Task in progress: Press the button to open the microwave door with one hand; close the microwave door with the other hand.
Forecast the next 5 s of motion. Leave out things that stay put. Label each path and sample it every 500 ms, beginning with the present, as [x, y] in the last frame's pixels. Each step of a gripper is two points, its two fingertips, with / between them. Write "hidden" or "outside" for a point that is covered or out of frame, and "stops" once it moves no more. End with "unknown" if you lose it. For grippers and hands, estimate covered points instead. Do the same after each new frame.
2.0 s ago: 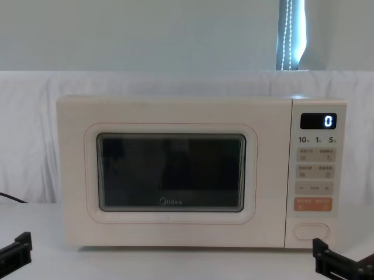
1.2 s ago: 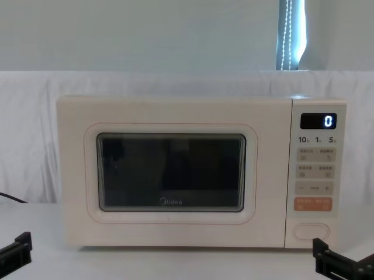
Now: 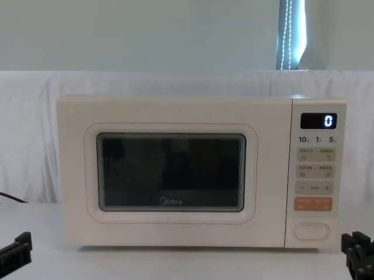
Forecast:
right gripper: [347, 242]/[356, 239] [344, 242]/[351, 240] [336, 241]/[342, 240] [326, 239]/[331, 238] [318, 231]/[322, 231] [314, 230]/[319, 230] [315, 230]/[320, 229] [317, 229]/[322, 229] [317, 229]/[322, 229] [314, 229]/[318, 229] [310, 229]/[315, 229]

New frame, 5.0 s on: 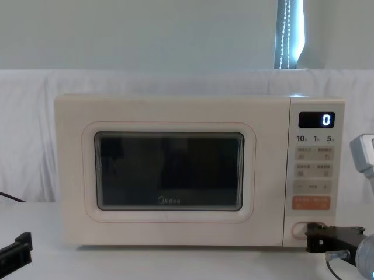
cream microwave door: [174, 172] [174, 172] [174, 172] [174, 172] [174, 172] [174, 172] [179, 181] [146, 192] [99, 192] [96, 192] [96, 192]
right gripper: [310, 229]/[315, 229] [308, 229]/[313, 229] [308, 228]/[313, 228] [308, 228]/[313, 228] [307, 228]/[312, 228] [307, 228]/[312, 228] [309, 228]/[313, 228] [310, 228]/[315, 228] [317, 225]/[322, 225] [332, 223]/[337, 223] [345, 232]/[350, 232]

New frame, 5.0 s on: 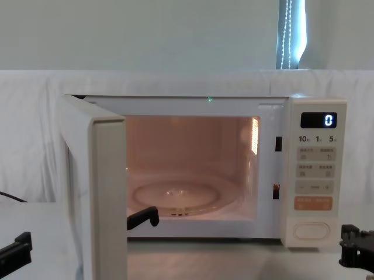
cream microwave door: [96, 192] [96, 192] [96, 192] [96, 192] [96, 192] [96, 192] [96, 192] [103, 192] [137, 192] [165, 191] [176, 186]
left gripper: [26, 240]/[0, 240] [26, 240]/[0, 240] outside outside outside [11, 189]/[7, 189] [36, 147]/[29, 147] [67, 136]/[61, 135] [106, 133]/[101, 132] [150, 127]/[144, 125] [183, 129]/[179, 128]

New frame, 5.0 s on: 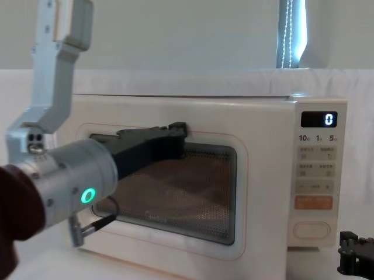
cream microwave door: [176, 186] [178, 182] [178, 179] [177, 176] [176, 173] [176, 172] stops
left gripper: [183, 129]/[179, 128] [207, 126]/[203, 125] [210, 122]/[206, 121] [210, 120]/[205, 119] [210, 118]/[205, 117] [212, 117]/[207, 116] [214, 118]/[209, 117] [214, 120]/[209, 119] [209, 118]/[204, 116] [172, 128]/[166, 127] [122, 149]/[116, 148]

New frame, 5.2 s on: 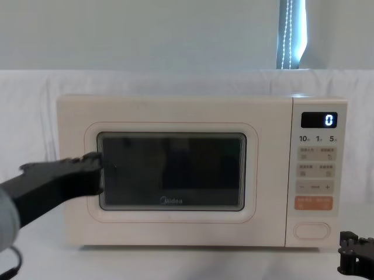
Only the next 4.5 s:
left gripper: [99, 160]/[93, 159] [80, 183]/[74, 182] [61, 207]/[55, 206] [54, 220]/[42, 220] [64, 219]/[36, 219] [75, 219]/[25, 219] [79, 219]/[20, 219] stops
right gripper: [344, 239]/[349, 239] [344, 239]/[349, 239] [344, 239]/[349, 239] [344, 239]/[349, 239] [344, 239]/[349, 239] [343, 239]/[350, 238] [334, 239]/[356, 237] [323, 239]/[365, 236] [318, 240]/[370, 236] [317, 240]/[371, 236]

